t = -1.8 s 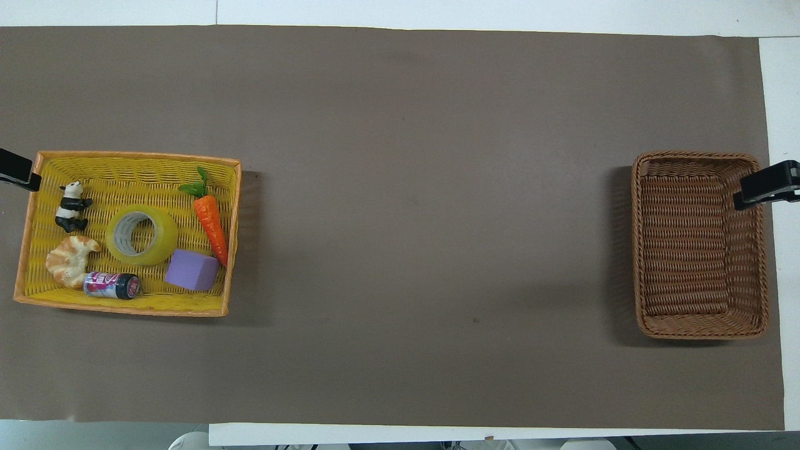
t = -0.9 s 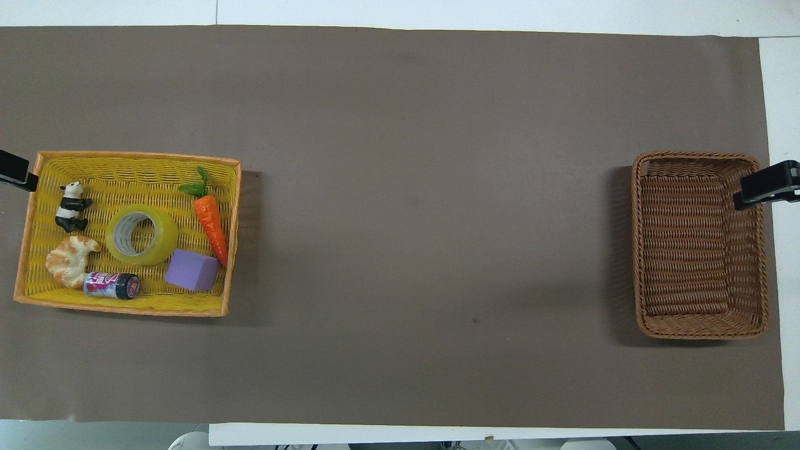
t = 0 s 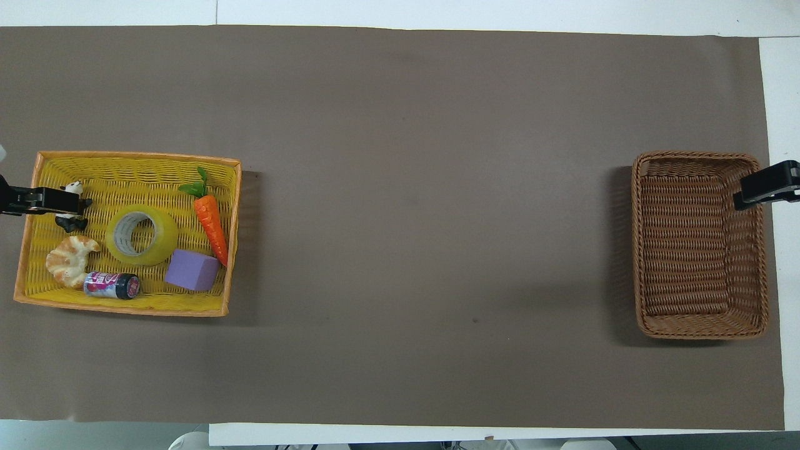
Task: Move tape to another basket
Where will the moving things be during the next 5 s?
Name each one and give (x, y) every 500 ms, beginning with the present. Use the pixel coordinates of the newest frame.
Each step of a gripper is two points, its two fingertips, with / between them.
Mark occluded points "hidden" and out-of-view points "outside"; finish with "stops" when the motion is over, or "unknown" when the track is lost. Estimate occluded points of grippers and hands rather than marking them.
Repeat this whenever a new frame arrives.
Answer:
yellow tape roll: (141, 235) (141, 235) (141, 235) (141, 235) (141, 235) (142, 241) (125, 228) (185, 192) (307, 186) (339, 194) (342, 196)
robot's left gripper: (75, 207)/(17, 208) (97, 222)/(44, 224) (116, 225)/(67, 226) (129, 230)/(82, 231) (130, 239)/(103, 239) (130, 244)/(115, 244) (116, 232)/(105, 231) (156, 185)/(144, 184) (301, 185)/(290, 184) (324, 196)/(313, 195) (323, 196)/(312, 195)
robot's right gripper: outside/(740, 202) outside/(740, 202) outside/(740, 202) outside/(740, 202) outside/(740, 202) outside/(740, 202) outside/(740, 202) outside/(740, 202) outside/(740, 201) (747, 197)/(692, 203) (586, 172)/(563, 162)

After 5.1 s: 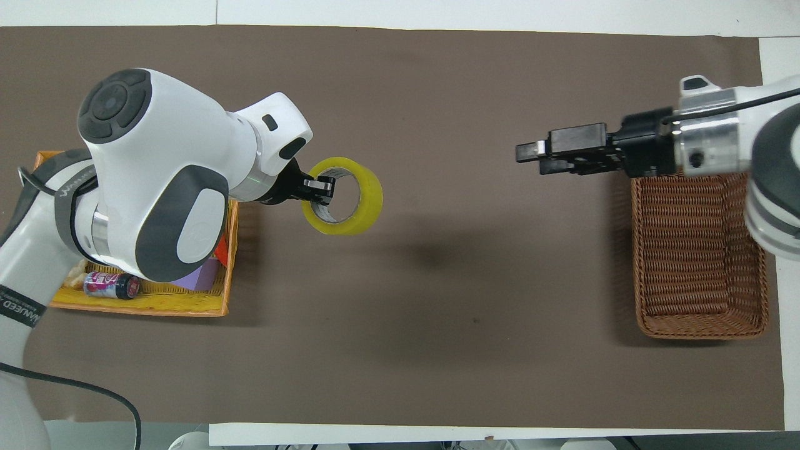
yellow tape roll: (342, 196) (340, 195) (339, 195) (339, 195) (339, 196) (342, 199) (384, 191) (544, 189) (692, 243) (696, 247) (693, 251)
robot's left gripper: (323, 196)/(312, 195) (322, 195)/(310, 194) (321, 194)/(309, 193) (321, 194)/(309, 193) (322, 197)/(310, 196) (328, 188)/(295, 186) (263, 157)/(208, 158) (107, 166)/(44, 166) (57, 169)/outside (45, 165)/outside (20, 162)/outside
robot's right gripper: (541, 167)/(520, 155) (431, 169)/(408, 151) (385, 188)/(355, 175) (380, 193)/(352, 181) (371, 194)/(353, 187) (372, 197)/(354, 190) (409, 191)/(393, 185) (572, 188)/(566, 183) (716, 245)/(716, 244) (717, 246)/(714, 247) (716, 249)/(711, 251)

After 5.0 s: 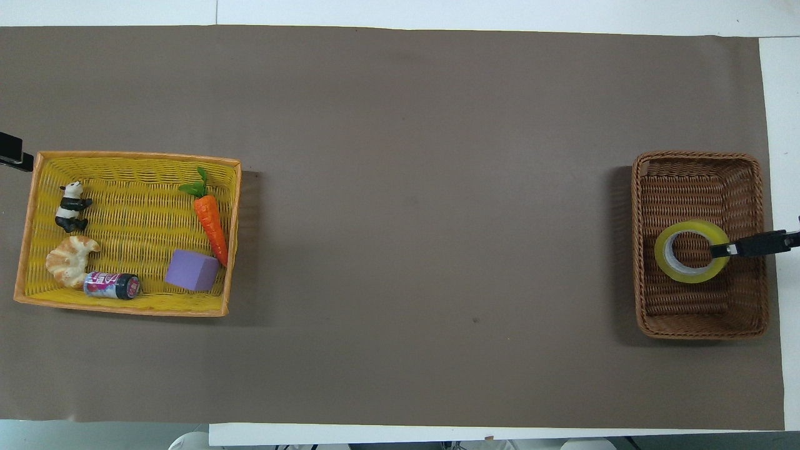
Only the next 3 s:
robot's left gripper: (21, 162)/outside (44, 162)/outside stops
robot's right gripper: (716, 249)/(711, 251) (743, 228)/(726, 239) (779, 199)/(743, 216) (791, 223)/(728, 220) (788, 207)/(719, 204) outside/(737, 193) outside/(737, 197)

